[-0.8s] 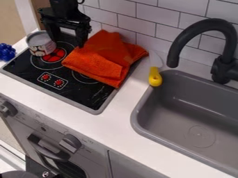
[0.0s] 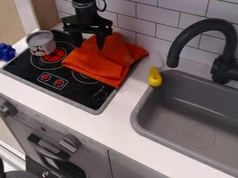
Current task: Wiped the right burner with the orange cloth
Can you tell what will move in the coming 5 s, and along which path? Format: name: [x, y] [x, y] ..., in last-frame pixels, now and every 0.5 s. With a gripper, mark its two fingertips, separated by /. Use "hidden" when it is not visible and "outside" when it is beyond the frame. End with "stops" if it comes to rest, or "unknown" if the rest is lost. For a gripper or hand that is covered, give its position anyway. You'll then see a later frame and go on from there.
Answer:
orange cloth: [105, 58] [105, 58] [105, 58] [105, 59] [102, 60] [97, 62] [93, 63] [92, 61] [94, 55] [94, 54] [95, 54]
black robot gripper: [78, 47]/[100, 50] [88, 50]/[95, 51] [93, 58]/[98, 58] [95, 60]/[99, 60] [93, 63]/[98, 64] [89, 66]/[93, 65] [86, 69]/[90, 67] [87, 67]/[90, 65] [89, 60]/[93, 58] [91, 59]/[94, 56] [92, 56]/[96, 54]

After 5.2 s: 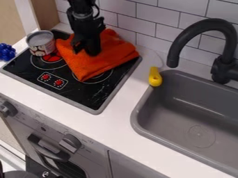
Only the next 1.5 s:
black robot gripper: [92, 55]/[97, 54] [85, 52]/[99, 42] [83, 58]/[105, 51] [82, 64]/[110, 60]

